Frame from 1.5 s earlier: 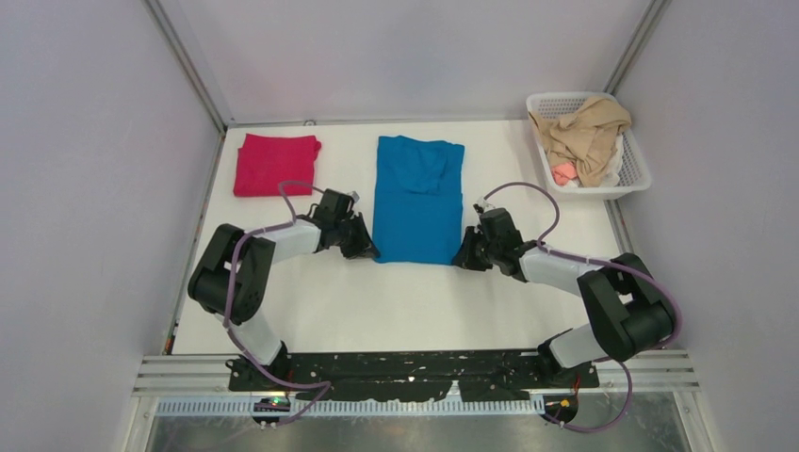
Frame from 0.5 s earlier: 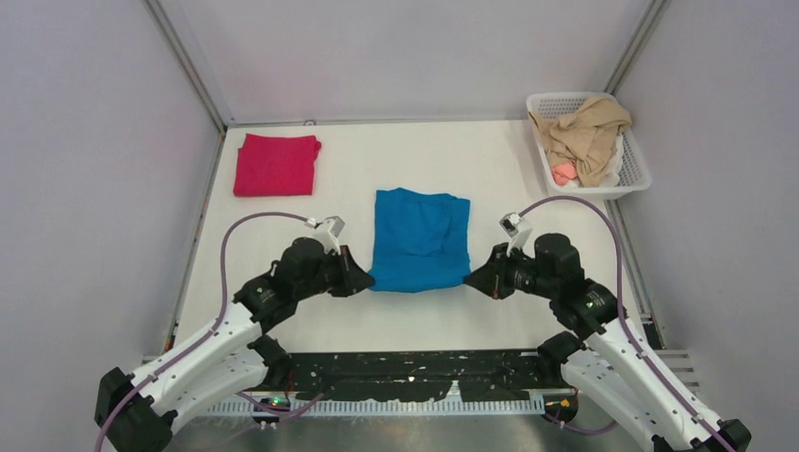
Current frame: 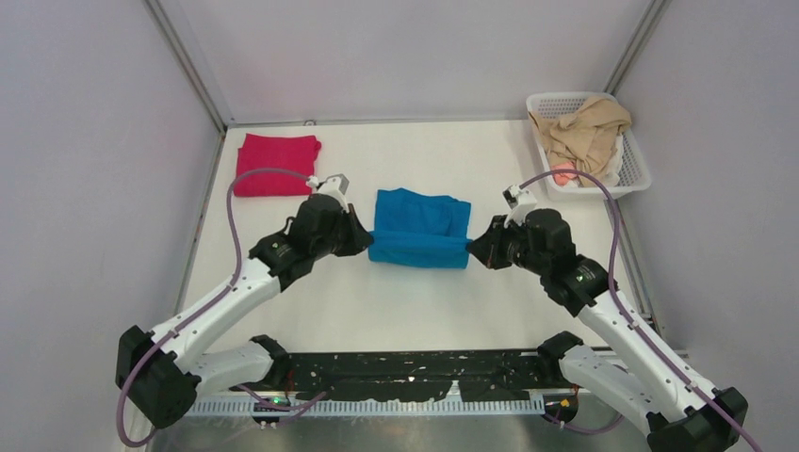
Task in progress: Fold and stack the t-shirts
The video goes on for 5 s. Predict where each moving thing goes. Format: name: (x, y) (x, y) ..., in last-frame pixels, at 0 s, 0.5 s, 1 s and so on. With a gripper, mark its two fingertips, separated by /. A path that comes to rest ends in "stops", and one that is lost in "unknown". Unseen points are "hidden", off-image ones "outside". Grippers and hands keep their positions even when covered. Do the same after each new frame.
robot's left gripper: (369, 237)/(370, 237) (375, 203)/(376, 203) (379, 197)/(380, 197) (381, 194)/(383, 194) (374, 194)/(402, 185) (390, 186)/(418, 175) (381, 198)/(410, 188) (357, 205)/(388, 194) (370, 225)/(396, 212) (387, 224)/(392, 221) (379, 216)/(380, 216)
robot's right gripper: (469, 246)/(470, 246) (475, 212)/(476, 212) (472, 204)/(473, 204) (468, 198)/(470, 198) (451, 185)/(478, 193) (435, 190)/(458, 200) (435, 188)/(459, 198) (457, 179)/(485, 185) (470, 204)/(500, 212) (471, 207)/(501, 214) (475, 208)/(505, 215)

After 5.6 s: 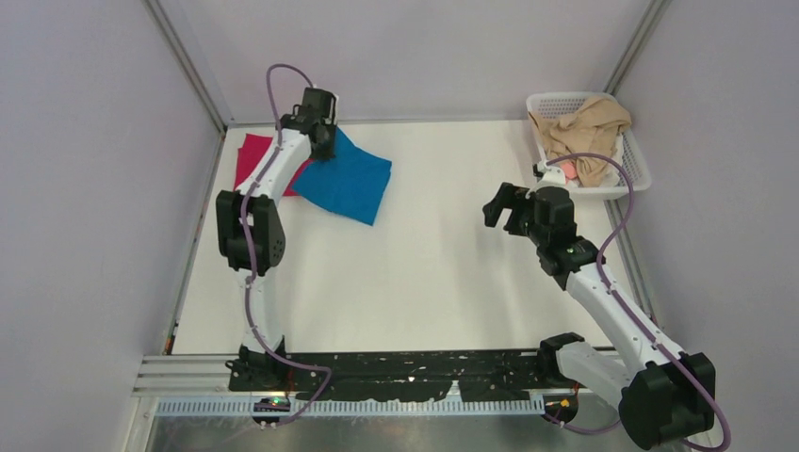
blue t-shirt: (342, 177) (314, 159) (298, 141) (281, 145) (272, 156) (269, 163) (265, 164) stops
robot's left gripper: (324, 158)/(325, 158) (297, 136)/(299, 137) (283, 119)/(284, 119) (264, 121)/(265, 121) (252, 143)/(254, 143) (223, 143)/(256, 133) (254, 141)/(288, 147) (280, 152)/(305, 168) (281, 160)/(305, 176) (285, 167)/(298, 176) (291, 173)/(292, 173)

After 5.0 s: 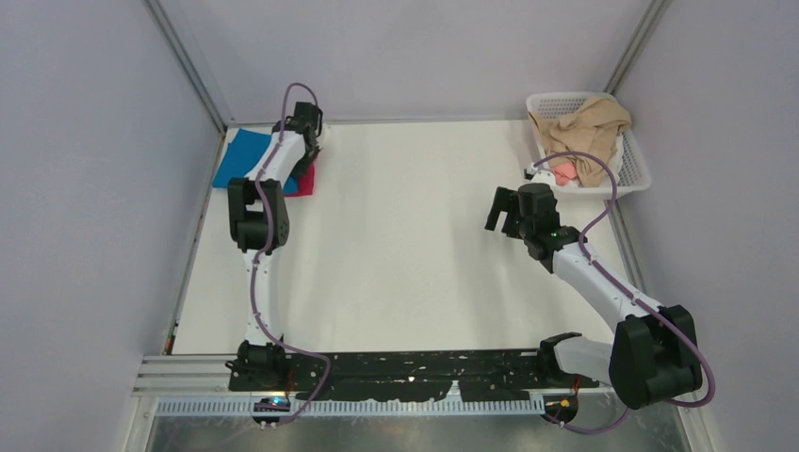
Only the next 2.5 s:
blue t-shirt: (260, 162) (261, 160) (265, 155) (270, 161) (274, 164) (278, 166)
robot's left gripper: (291, 173)/(292, 173) (290, 162)/(292, 163) (284, 146)/(285, 146) (292, 159)/(315, 169) (298, 139)/(332, 146) (294, 168)/(313, 147)

